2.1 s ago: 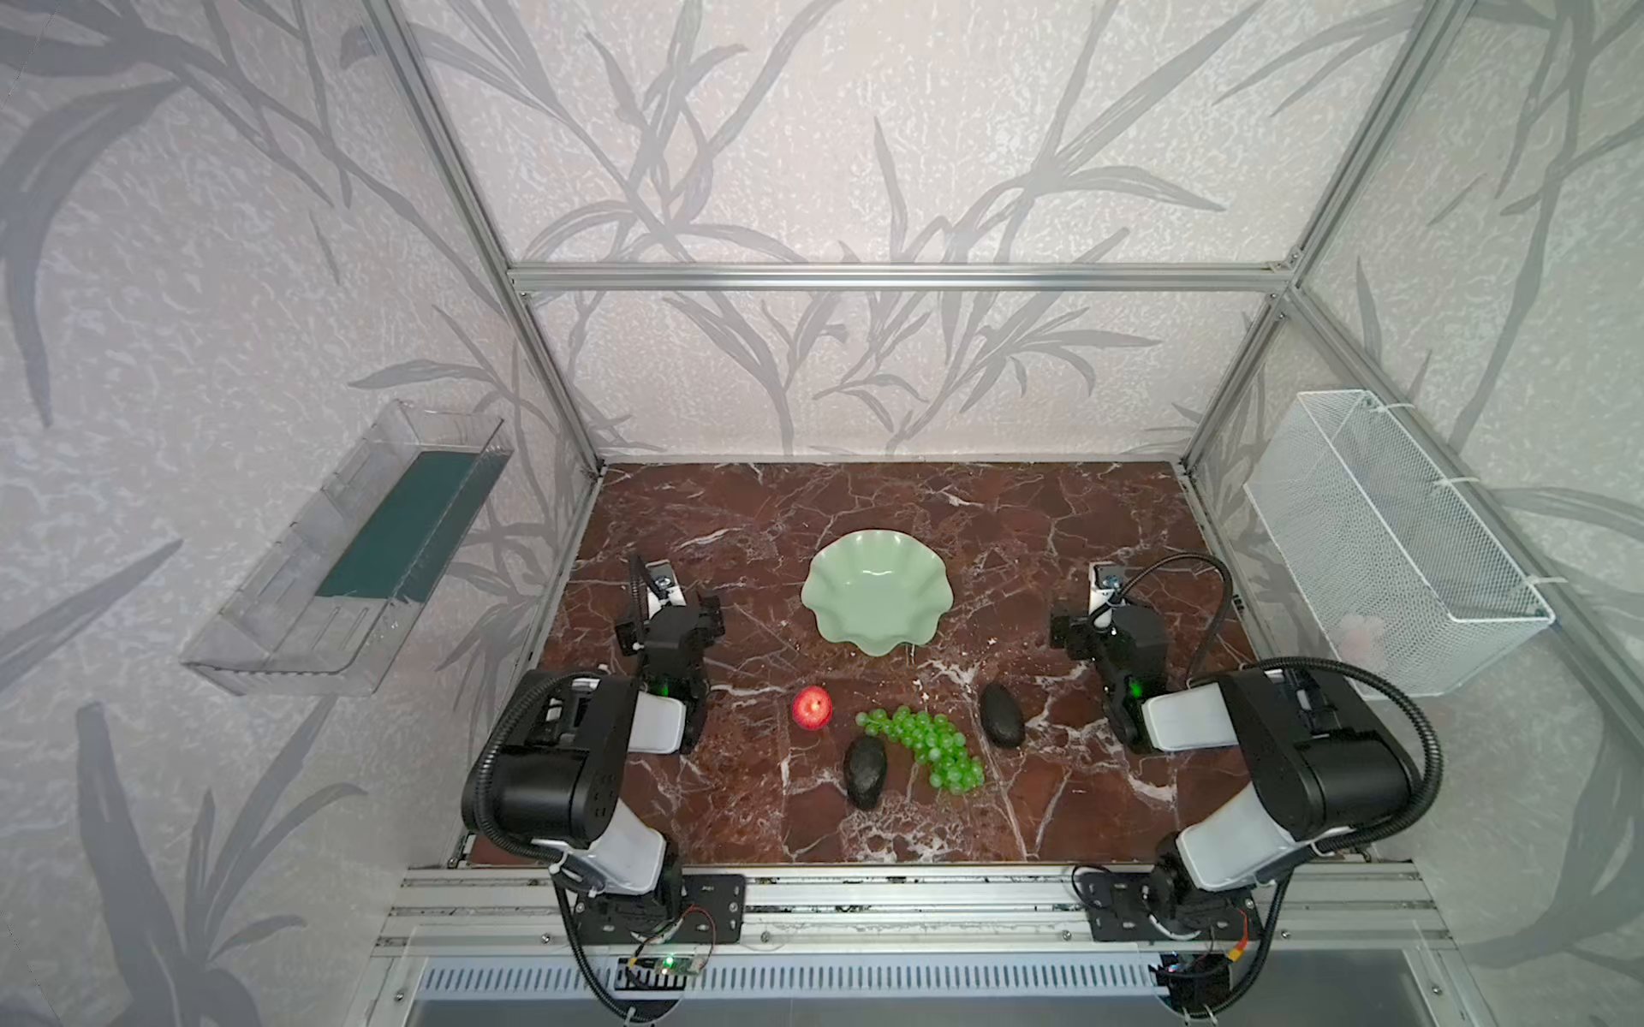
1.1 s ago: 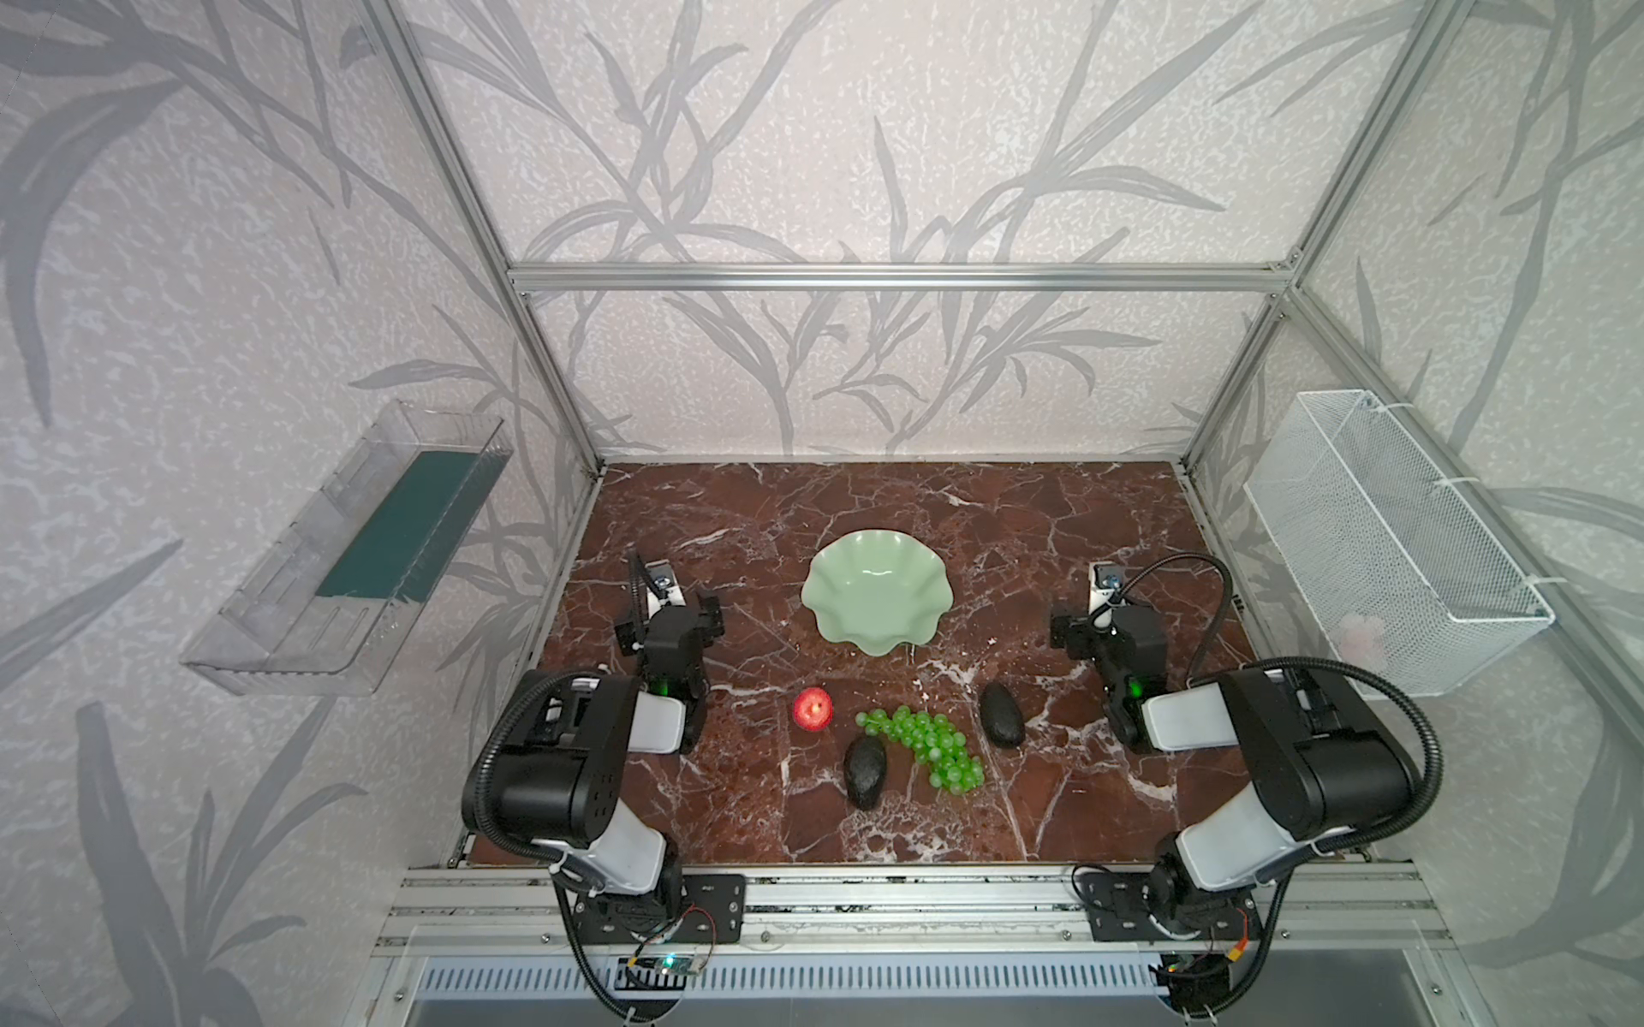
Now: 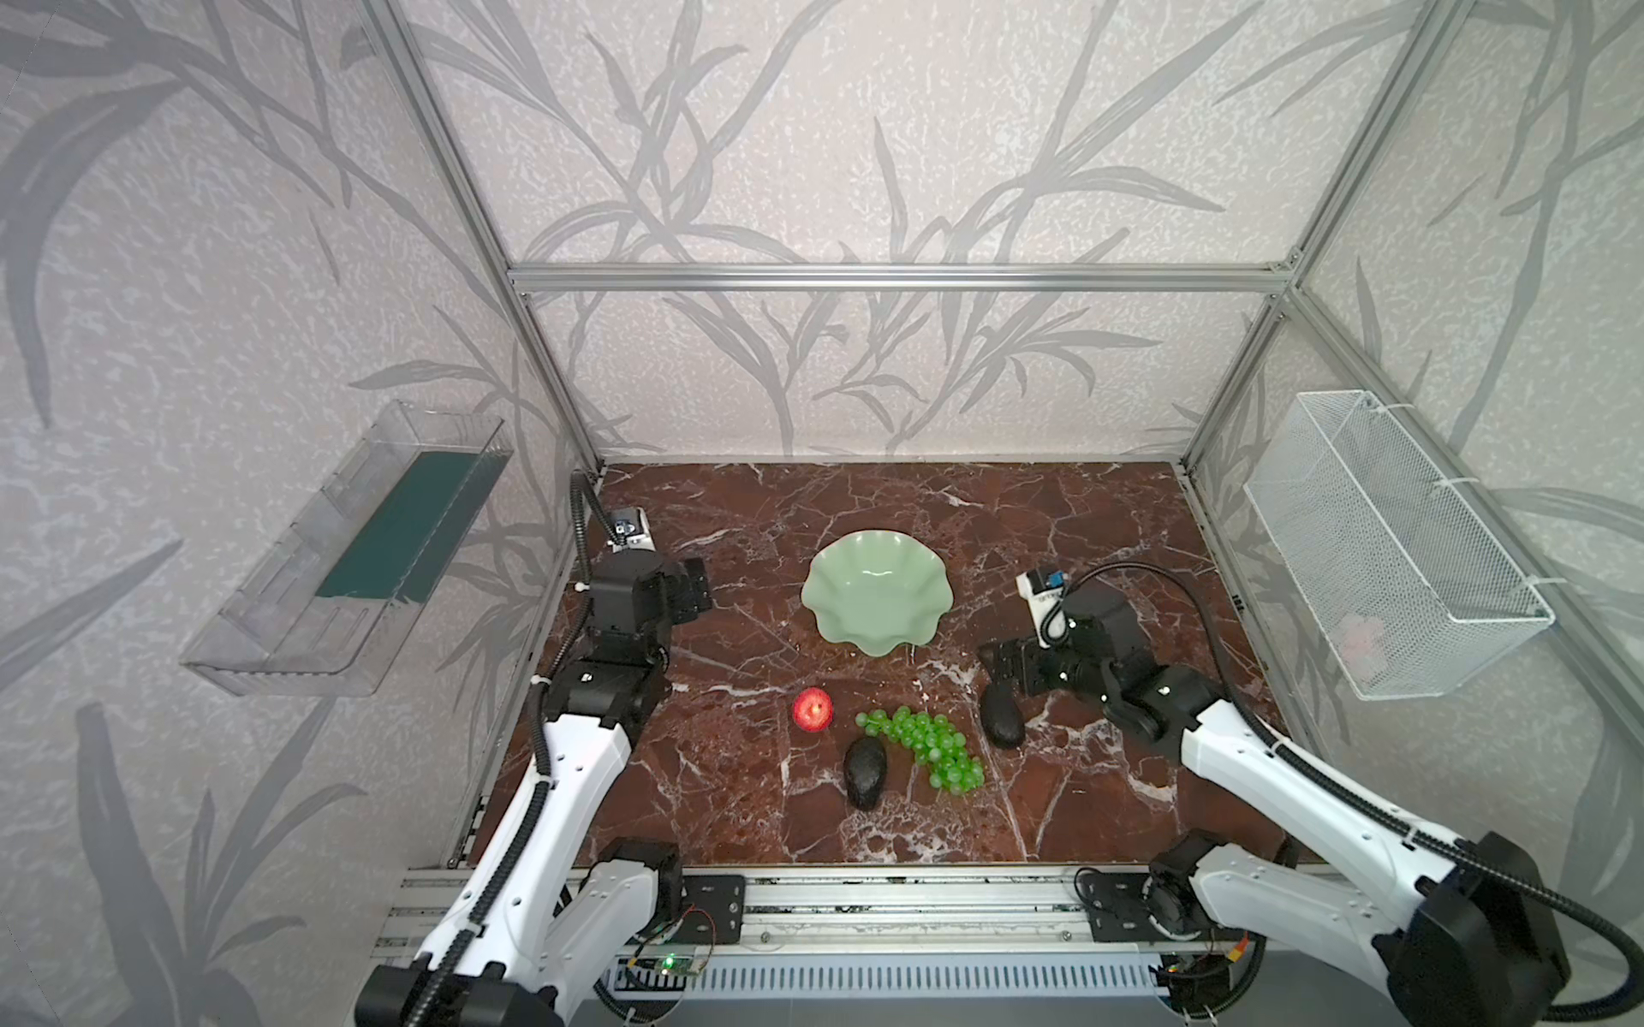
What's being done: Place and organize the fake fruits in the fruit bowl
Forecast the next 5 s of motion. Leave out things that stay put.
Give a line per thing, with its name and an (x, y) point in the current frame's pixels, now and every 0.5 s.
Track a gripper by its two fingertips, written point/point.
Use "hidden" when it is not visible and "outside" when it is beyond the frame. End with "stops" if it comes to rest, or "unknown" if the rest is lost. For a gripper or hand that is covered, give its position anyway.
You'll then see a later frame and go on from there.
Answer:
dark avocado: (1002, 714) (1001, 715) (972, 665) (922, 602) (884, 594) stops
left gripper: (701, 562)/(709, 606) (704, 565)/(713, 610) (704, 565)/(714, 611) (704, 565)/(714, 611) (704, 565)/(714, 611) (738, 583)/(745, 631) (780, 606)/(783, 655) (811, 642)/(811, 689) (829, 676)/(824, 720) (835, 668)/(830, 707) (869, 587)/(863, 625)
right gripper: (991, 686)/(981, 650) (993, 746)/(973, 698) (968, 696)/(952, 649) (920, 630)/(905, 589) (884, 616)/(868, 579) (890, 603)/(873, 566) (904, 591)/(886, 552) (932, 595)/(919, 554) (952, 613)/(945, 572) (961, 619)/(956, 575) (970, 619)/(962, 578)

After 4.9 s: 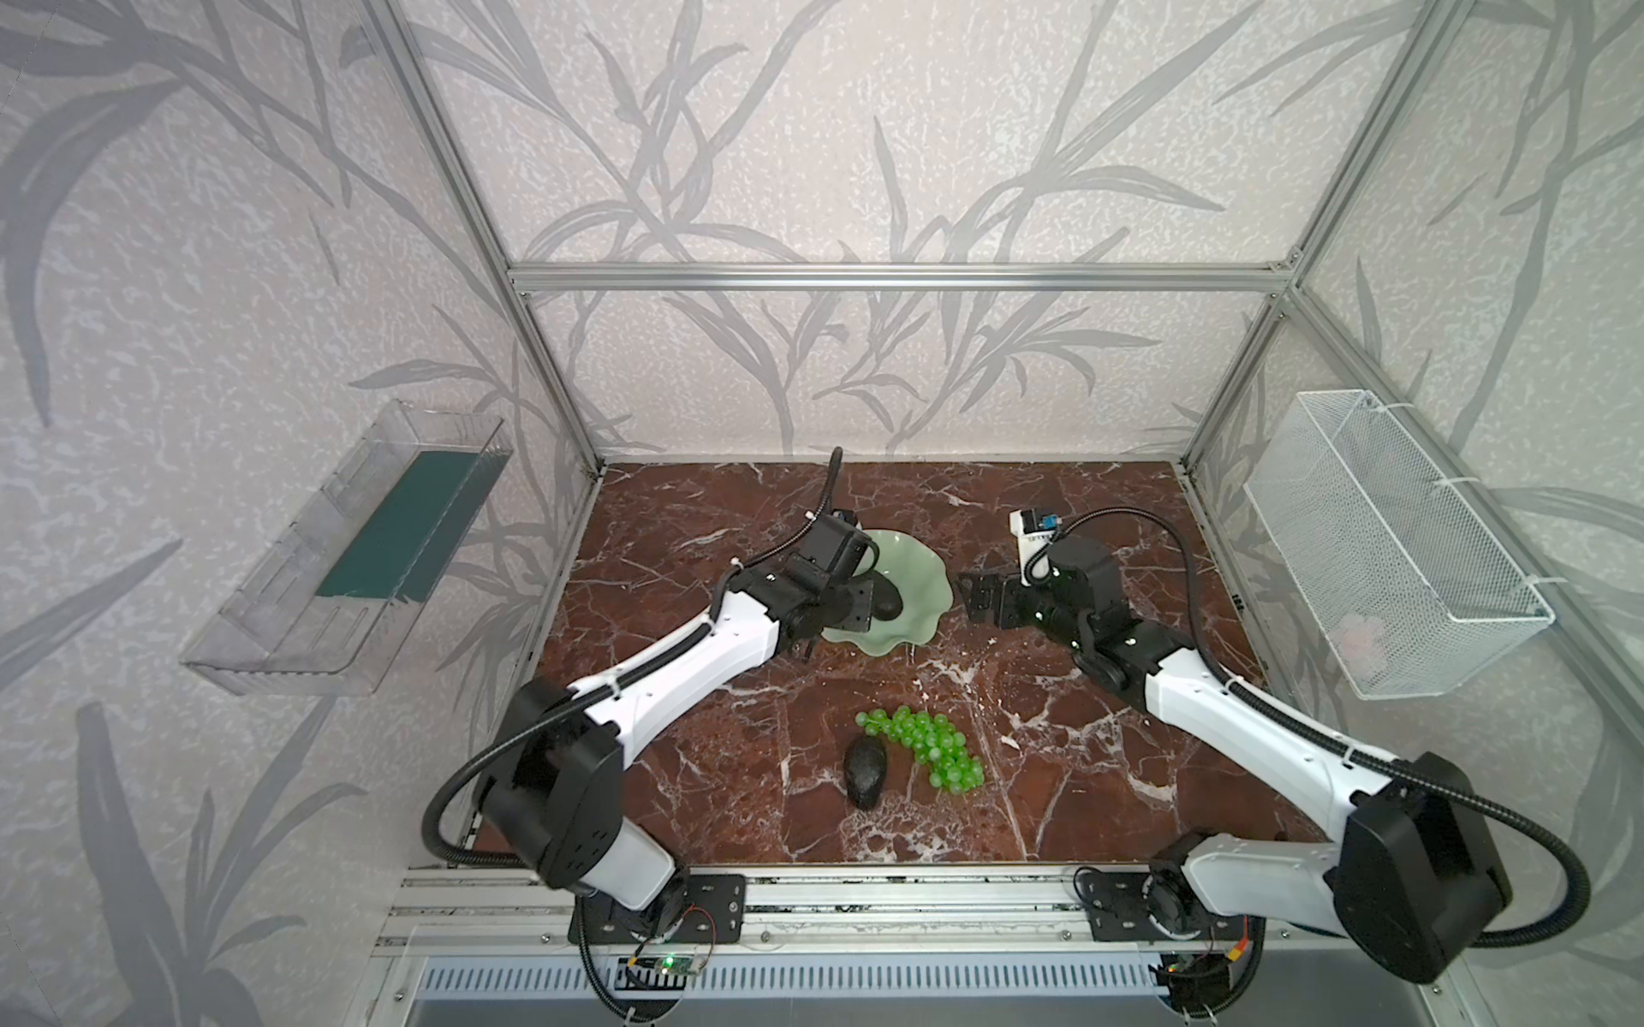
dark avocado: (866, 770) (866, 770) (866, 770) (866, 770) (866, 770) (866, 770) (863, 765) (912, 583) (899, 597) (892, 612) (886, 619)
left gripper: (868, 588)/(863, 626) (870, 584)/(861, 620) (871, 589)/(859, 625) (839, 567)/(838, 608) (776, 559)/(788, 600) (719, 562)/(742, 603) (714, 565)/(737, 606) stops
right gripper: (968, 619)/(961, 578) (973, 621)/(965, 578) (976, 621)/(968, 578) (932, 687)/(917, 645) (883, 767)/(862, 725) (863, 804)/(840, 760) (866, 796)/(843, 755) (907, 614)/(896, 573) (888, 622)/(879, 588) (884, 630)/(879, 595) (920, 657)/(917, 614)

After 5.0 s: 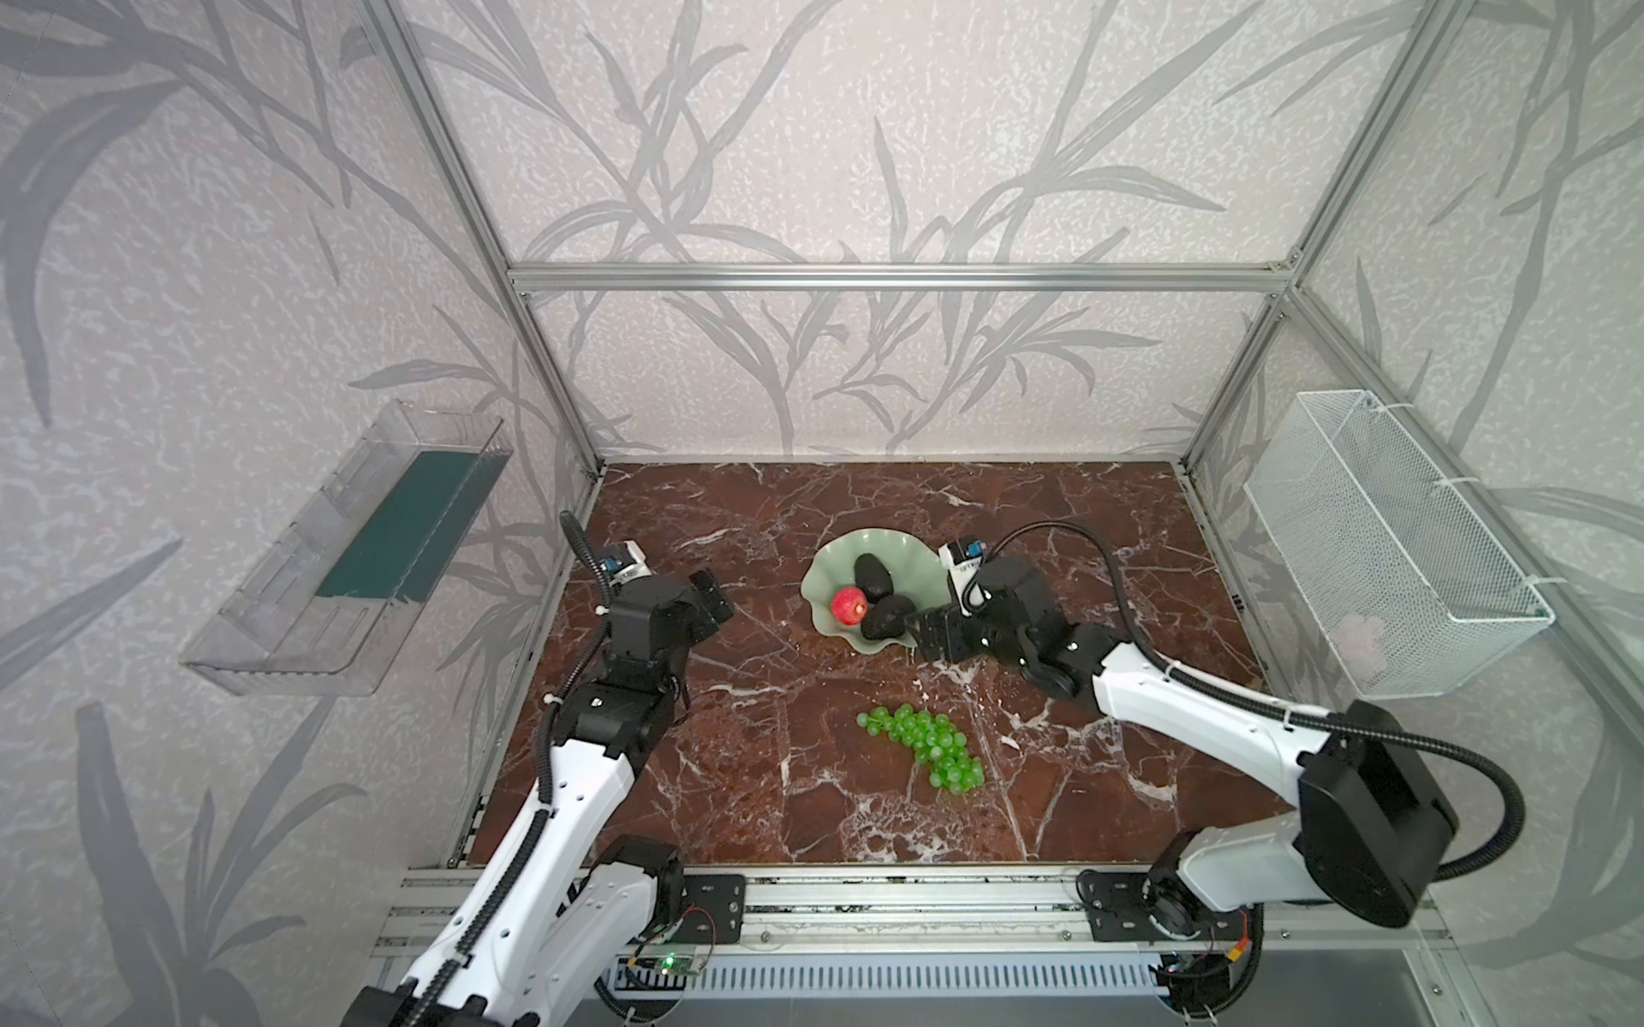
green grape bunch: (927, 745) (927, 745) (925, 742) (932, 734) (930, 680) (930, 596) (921, 573) stops
left gripper: (706, 570)/(732, 611) (706, 570)/(732, 611) (706, 570)/(732, 611) (706, 570)/(732, 611) (706, 570)/(732, 611) (706, 570)/(732, 611) (703, 570)/(729, 612) (702, 577)/(726, 618) (704, 601)/(719, 639) (718, 615)/(723, 648) (715, 611)/(720, 637)
right gripper: (920, 657)/(917, 614) (945, 788)/(920, 752) (943, 781)/(917, 747) (950, 768)/(925, 732) (943, 709)/(920, 673) (935, 611)/(917, 578) (921, 589)/(906, 553) (925, 593)/(914, 556) (966, 591)/(961, 552) (1047, 639)/(1047, 610) (1052, 646)/(1052, 619)

